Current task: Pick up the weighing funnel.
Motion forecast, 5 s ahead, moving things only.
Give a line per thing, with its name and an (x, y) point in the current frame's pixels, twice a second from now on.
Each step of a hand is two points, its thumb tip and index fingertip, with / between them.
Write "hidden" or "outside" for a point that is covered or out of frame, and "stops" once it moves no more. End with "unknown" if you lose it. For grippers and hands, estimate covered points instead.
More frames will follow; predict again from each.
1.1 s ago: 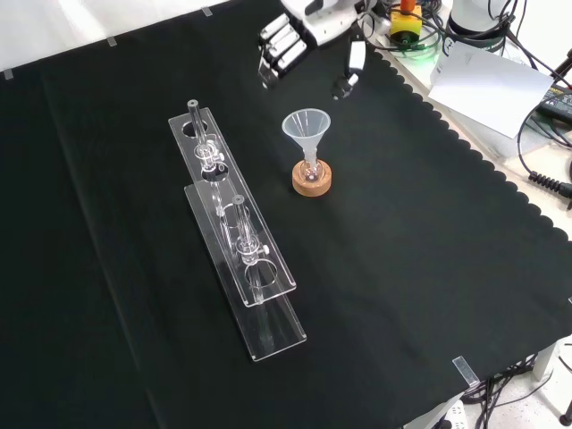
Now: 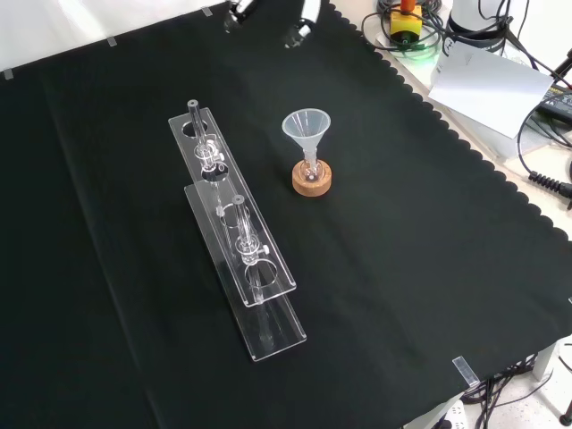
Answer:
white five-fingered robot hand: (289, 45)/(228, 30) (259, 52)/(199, 38) (250, 72)/(192, 63) (243, 90)/(186, 83) (237, 117)/(184, 113) (239, 132)/(190, 125) (238, 138)/(190, 131) (237, 143)/(191, 136) (236, 145)/(191, 139) stops

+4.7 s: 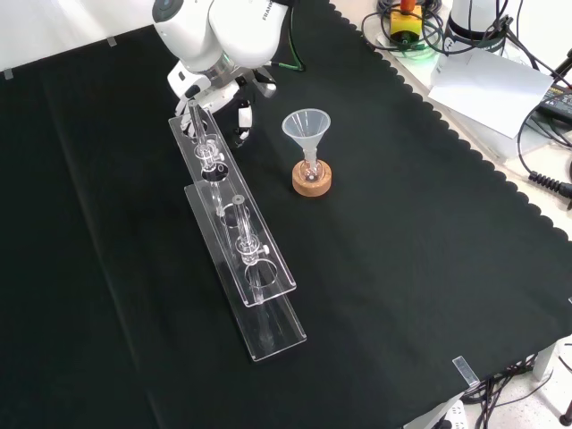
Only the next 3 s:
small clear glass weighing funnel: (212, 147) (212, 147) (212, 147) (214, 147) (215, 145) (214, 139) (213, 132)
white five-fingered robot hand: (236, 146)/(193, 141) (236, 147)/(194, 143) (234, 147)/(194, 144) (234, 148)/(197, 146) (234, 148)/(200, 146) (233, 141)/(199, 139) (232, 135)/(198, 133)

